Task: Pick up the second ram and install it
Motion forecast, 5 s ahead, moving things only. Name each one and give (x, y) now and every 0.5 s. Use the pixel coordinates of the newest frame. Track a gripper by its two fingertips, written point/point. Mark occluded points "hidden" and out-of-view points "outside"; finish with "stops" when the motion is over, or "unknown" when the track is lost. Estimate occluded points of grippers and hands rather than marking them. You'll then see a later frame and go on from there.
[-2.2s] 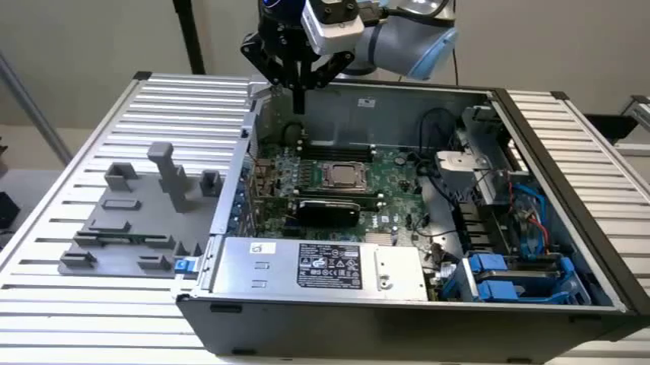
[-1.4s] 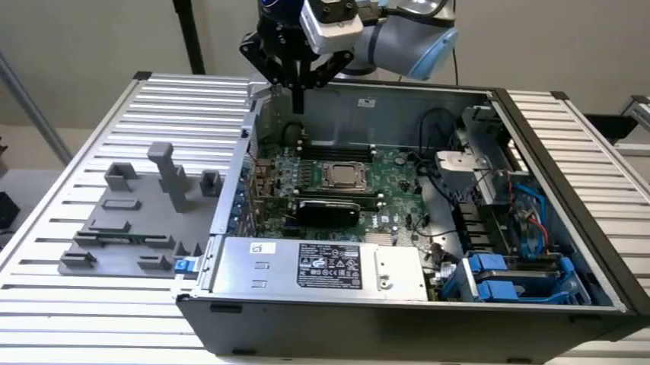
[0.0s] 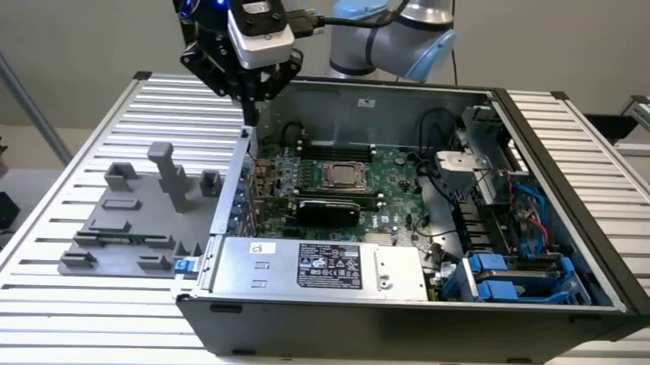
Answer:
gripper: (254, 122)/(254, 122) (235, 125)/(235, 125) (216, 127)/(216, 127) (197, 130)/(197, 130) (179, 134)/(179, 134) (162, 138)/(162, 138) (146, 142)/(146, 142) (129, 146)/(129, 146) (113, 151)/(113, 151) (102, 154)/(102, 154) (102, 154)/(102, 154)

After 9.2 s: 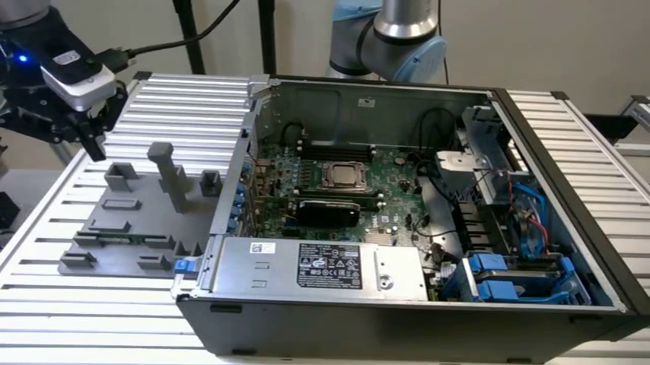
gripper: (100, 157)/(100, 157) (100, 158)/(100, 158) (100, 160)/(100, 160) (101, 162)/(101, 162) (101, 164)/(101, 164) (101, 165)/(101, 165) (101, 167)/(101, 167) (101, 169)/(101, 169) (102, 170)/(102, 170) stops

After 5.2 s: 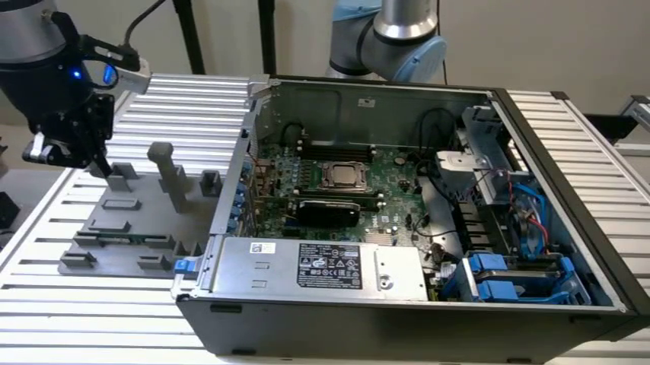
gripper: (103, 175)/(103, 175) (104, 177)/(104, 177) (103, 180)/(103, 180) (113, 160)/(85, 208) (114, 167)/(86, 215) (116, 172)/(90, 220) (118, 176)/(93, 224) (120, 181)/(96, 229) (121, 187)/(98, 236) (122, 193)/(99, 242) (125, 197)/(102, 246)

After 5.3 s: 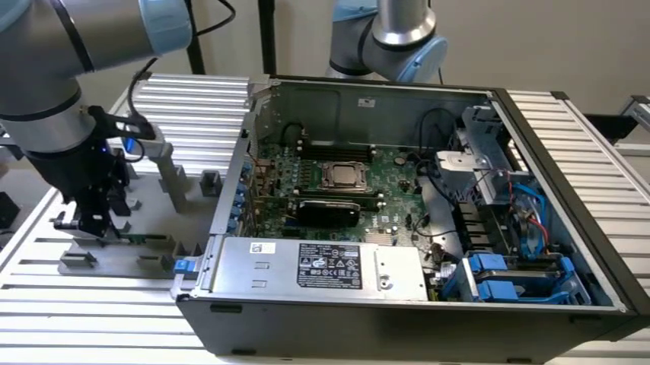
gripper: (126, 199)/(104, 248) (129, 203)/(108, 251) (132, 206)/(111, 253) (134, 208)/(114, 256) (136, 211)/(116, 258) (129, 239)/(129, 239) stops

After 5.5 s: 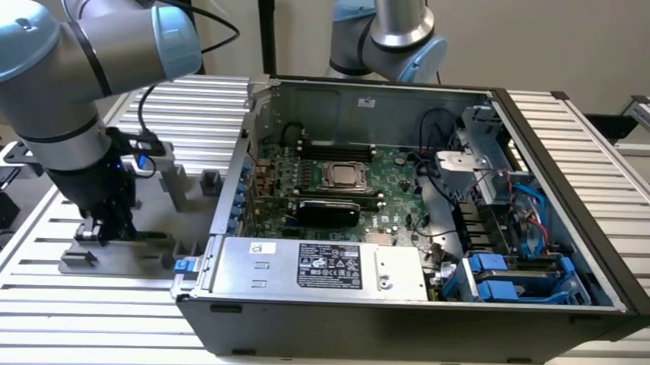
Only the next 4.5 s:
green RAM stick: (123, 236) (120, 231) (116, 223) (110, 214) (107, 203) (109, 192) (111, 180) (113, 169) (119, 157) (131, 143)
gripper: (129, 238)/(129, 238) (126, 234)/(126, 234) (120, 225)/(120, 225) (115, 216)/(115, 216) (109, 206)/(109, 206) (105, 195)/(105, 195) (105, 184)/(105, 184) (114, 172)/(114, 172) (126, 159)/(126, 159) (139, 145)/(139, 145)

